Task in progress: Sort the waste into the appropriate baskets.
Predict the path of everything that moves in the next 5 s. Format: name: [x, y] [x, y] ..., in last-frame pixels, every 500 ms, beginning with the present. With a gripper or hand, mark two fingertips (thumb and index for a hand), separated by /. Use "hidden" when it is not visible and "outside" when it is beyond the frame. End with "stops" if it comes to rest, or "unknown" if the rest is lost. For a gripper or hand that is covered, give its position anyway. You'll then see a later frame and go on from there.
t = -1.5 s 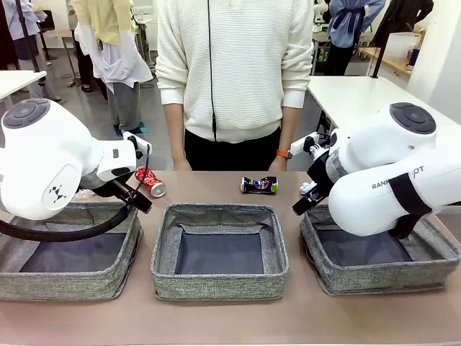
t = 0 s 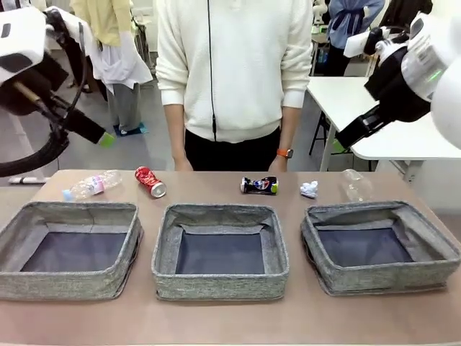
hand on the right: [269, 175]/[275, 184] [268, 175]/[274, 183] [267, 174]/[273, 183] [268, 171]/[275, 180] [279, 158]/[292, 170] [286, 150]/[306, 165] stops
robot's left gripper: [105, 141]/[74, 119] [63, 136]/[57, 136] outside outside outside stops
robot's right gripper: [372, 128]/[339, 144] [402, 134]/[375, 127] outside outside outside outside outside outside [342, 195]/[319, 184] [347, 190]/[324, 180] [342, 179]/[318, 183]

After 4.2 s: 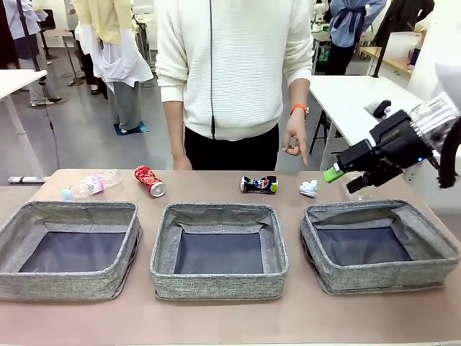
crumpled white paper: [308, 189] [308, 189] [308, 189] [308, 189] [309, 189] [309, 189] [311, 186] [315, 180] [318, 174] [345, 197] [341, 194]
hand on the left: [191, 174]/[184, 183] [189, 175]/[183, 184] [190, 175]/[183, 183] [190, 174]/[184, 183] [191, 174]/[184, 183] [191, 174]/[185, 183] [191, 175]/[184, 183] [189, 175]/[182, 184] [187, 176]/[181, 185] [176, 174]/[170, 183] [166, 173]/[160, 182]
hand on the right: [285, 149]/[306, 165] [284, 151]/[305, 167] [284, 151]/[305, 167] [284, 151]/[304, 168] [284, 151]/[304, 168] [283, 151]/[303, 169] [281, 151]/[298, 165] [278, 150]/[290, 159] [275, 149]/[281, 154] [261, 173]/[267, 180] [254, 170]/[259, 177]
robot's right gripper: [346, 191]/[324, 179] [342, 186]/[316, 183] [337, 179]/[314, 183] [321, 185]/[298, 186] [320, 189]/[298, 188] [306, 191]/[303, 190] [307, 190]/[305, 190] [308, 190]/[307, 190] [317, 177]/[316, 177] [343, 190]/[342, 190] [342, 192]/[340, 192]

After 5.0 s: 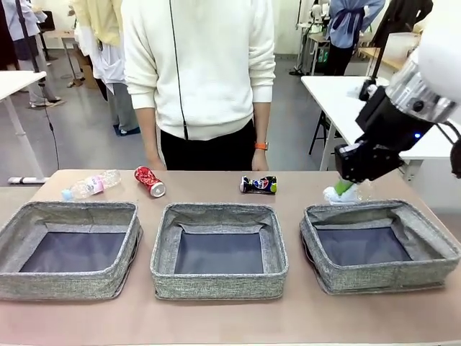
crumpled white paper: [341, 194] [253, 151] [233, 105] [234, 66] [235, 56] [235, 55] [235, 55] [235, 55] [235, 55] [235, 55] [202, 86]
hand on the left: [166, 173]/[160, 182] [166, 172]/[160, 182] [180, 173]/[174, 183] [190, 174]/[184, 183] [193, 174]/[187, 183] [194, 174]/[187, 183] [190, 172]/[184, 182] [173, 160]/[167, 173] [145, 157]/[130, 175] [126, 161]/[102, 181] [126, 161]/[102, 181]
hand on the right: [254, 170]/[259, 177] [255, 172]/[261, 179] [263, 173]/[269, 181] [272, 175]/[278, 183] stops
robot's right gripper: [342, 192]/[340, 192] [247, 147]/[245, 147] [230, 101]/[228, 101] [232, 63]/[229, 63] [233, 49]/[231, 49] [233, 50]/[231, 50] [233, 50]/[231, 50] [233, 50]/[231, 50] [233, 50]/[231, 50] [233, 50]/[231, 50] [152, 106]/[150, 106]

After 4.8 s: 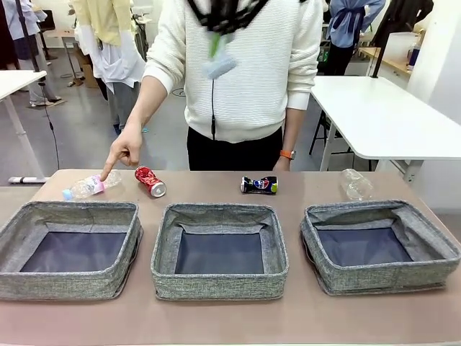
crumpled white paper: [219, 64] [176, 118] [134, 173] [91, 227] [97, 240] [103, 253] [105, 258] stops
hand on the left: [126, 161]/[102, 181] outside outside outside outside outside [185, 174]/[179, 183] [180, 174]/[174, 183] [173, 174]/[168, 183] [172, 174]/[166, 184] [177, 174]/[171, 183]
hand on the right: [274, 174]/[279, 183] outside outside outside outside outside [273, 174]/[279, 183] outside [259, 174]/[265, 182] [258, 174]/[264, 182] [263, 172]/[269, 180]
robot's right gripper: [217, 59]/[215, 59] [74, 213]/[72, 214] [77, 217]/[75, 217] [91, 221]/[81, 223] [105, 216]/[71, 223] [107, 217]/[69, 223] [113, 208]/[70, 210] [215, 180]/[178, 173] [248, 191]/[212, 180] [296, 180]/[280, 145] [421, 159]/[444, 109]

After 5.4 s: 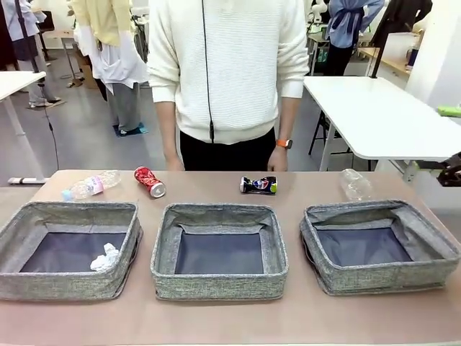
hand on the left: [183, 172]/[177, 181] [189, 171]/[182, 179] [193, 165]/[183, 174] [184, 150]/[169, 162] [176, 150]/[159, 161] [177, 151]/[160, 161] [179, 152]/[162, 163] stops
hand on the right: [269, 169]/[276, 177] [273, 170]/[280, 179] [278, 172]/[284, 180] [282, 171]/[288, 180] stops
robot's left gripper: outside outside outside outside outside [71, 162]/[50, 171] [134, 179]/[105, 180] [156, 166]/[123, 178] [172, 157]/[144, 169] [168, 172]/[140, 183] [165, 179]/[138, 188]

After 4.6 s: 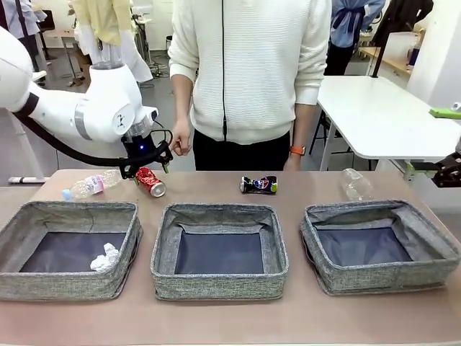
red soda can: [150, 182] [150, 182] [150, 182] [147, 180] [144, 177] [132, 176] [112, 187] [114, 179] [155, 109] [205, 72] [222, 64]
hand on the left: [179, 154]/[163, 164] [179, 154]/[163, 164] [179, 154]/[164, 164] [180, 155]/[172, 165] [182, 156]/[180, 167] [177, 163]/[175, 170] [170, 168]/[164, 172] [171, 168]/[165, 173] [175, 169]/[168, 175] [184, 169]/[176, 177] [192, 170]/[184, 178]
hand on the right: [284, 171]/[290, 180] [284, 171]/[290, 180] [284, 171]/[290, 180] [280, 171]/[286, 180] [275, 171]/[282, 180] [269, 170]/[275, 179] [264, 170]/[270, 178] [264, 169]/[270, 178] [267, 169]/[273, 178] [274, 170]/[280, 179] [279, 172]/[284, 181]
robot's left gripper: [166, 174]/[139, 184] [166, 182]/[139, 191] [156, 190]/[149, 192] [153, 192]/[150, 193] [154, 193]/[146, 196] [147, 170]/[137, 174] [116, 215]/[103, 217] [130, 193]/[117, 196] [166, 109]/[150, 111] [235, 86]/[217, 91] [238, 85]/[220, 89]

